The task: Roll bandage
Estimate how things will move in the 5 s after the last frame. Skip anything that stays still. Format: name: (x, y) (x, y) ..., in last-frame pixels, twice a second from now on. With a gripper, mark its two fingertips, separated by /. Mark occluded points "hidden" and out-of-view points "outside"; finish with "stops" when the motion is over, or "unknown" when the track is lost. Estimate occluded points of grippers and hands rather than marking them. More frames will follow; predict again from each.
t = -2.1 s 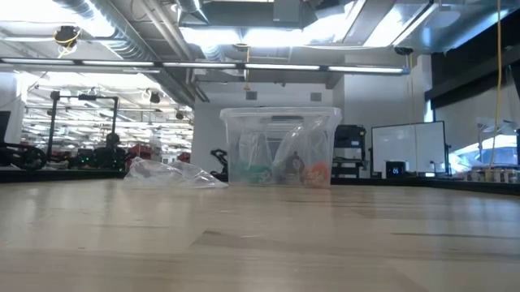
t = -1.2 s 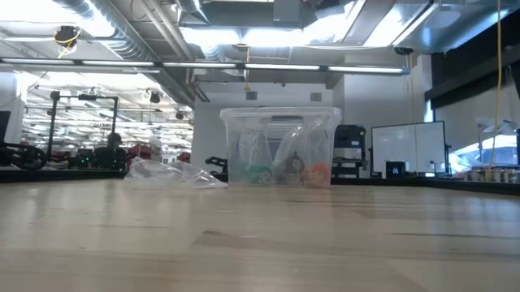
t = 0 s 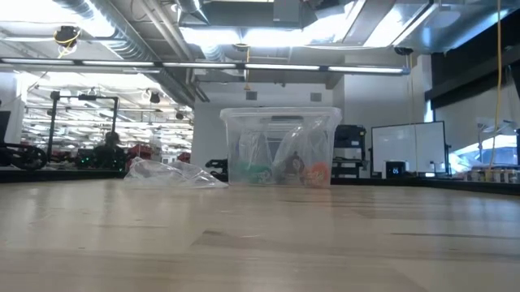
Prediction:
robot's right gripper: outside outside outside outside outside/(284, 0) outside outside outside outside outside outside

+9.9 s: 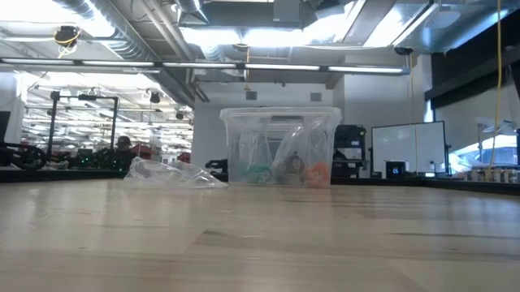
pink bandage roll: hidden hidden hidden hidden hidden (331, 2) (320, 139) (310, 186) (305, 187) (302, 185) (291, 156)
robot's left gripper: outside outside outside outside outside outside (292, 144)/(294, 144) (270, 199)/(272, 200) (240, 152)/(245, 149) (261, 162)/(268, 162) (257, 181)/(264, 183)
robot's right gripper: outside outside outside outside outside outside (268, 113)/(287, 127) (254, 169)/(276, 175) (252, 169)/(275, 176) (248, 164)/(271, 172) (228, 115)/(251, 133)

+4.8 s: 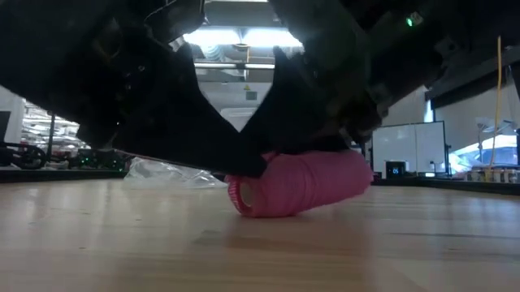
pink bandage roll: (299, 182) (280, 117) (268, 141) (261, 171) (271, 171) (274, 173) (267, 181) (269, 182) (274, 182) (278, 182) (282, 182)
robot's left gripper: (257, 180)/(263, 182) (254, 189)/(260, 191) (249, 188)/(253, 187) (157, 203)/(146, 198) (264, 165)/(272, 163) (244, 192)/(250, 194) (244, 106)/(247, 99) (230, 129)/(234, 131) (254, 118)/(258, 118) (251, 132)/(256, 131) (250, 118)/(253, 117)
robot's right gripper: (235, 151)/(258, 159) (234, 50)/(250, 83) (266, 51)/(274, 78) (261, 128)/(274, 136) (245, 124)/(261, 134) (268, 79)/(275, 98) (321, 126)/(317, 125) (302, 161)/(290, 156) (321, 167)/(304, 154) (386, 171)/(337, 164) (443, 132)/(389, 130)

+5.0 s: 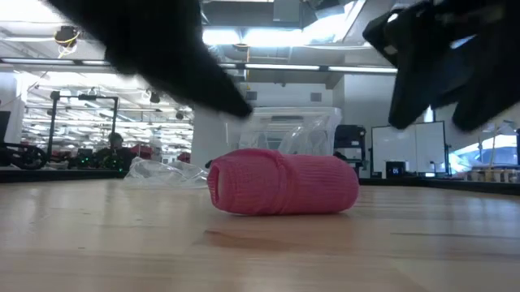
pink bandage roll: (282, 182) (283, 182) (284, 181) (287, 181) (277, 178) (279, 168) (280, 108) (287, 55) (299, 46) (303, 48) (307, 24)
robot's left gripper: (250, 118)/(253, 117) (168, 115)/(163, 117) (207, 189)/(213, 189) (234, 179)/(242, 178) (237, 175)/(245, 174) (248, 169)/(249, 169) (227, 82)/(227, 82) (234, 49)/(234, 49) (245, 47)/(245, 47) (248, 44)/(247, 45) (253, 44)/(254, 43)
robot's right gripper: (443, 132)/(389, 130) (393, 152)/(365, 160) (359, 148)/(347, 161) (371, 166)/(355, 176) (352, 187)/(337, 197) (345, 187)/(332, 196) (442, 134)/(409, 161) outside/(315, 47) outside/(304, 29) (320, 5)/(307, 42) (343, 30)/(327, 64)

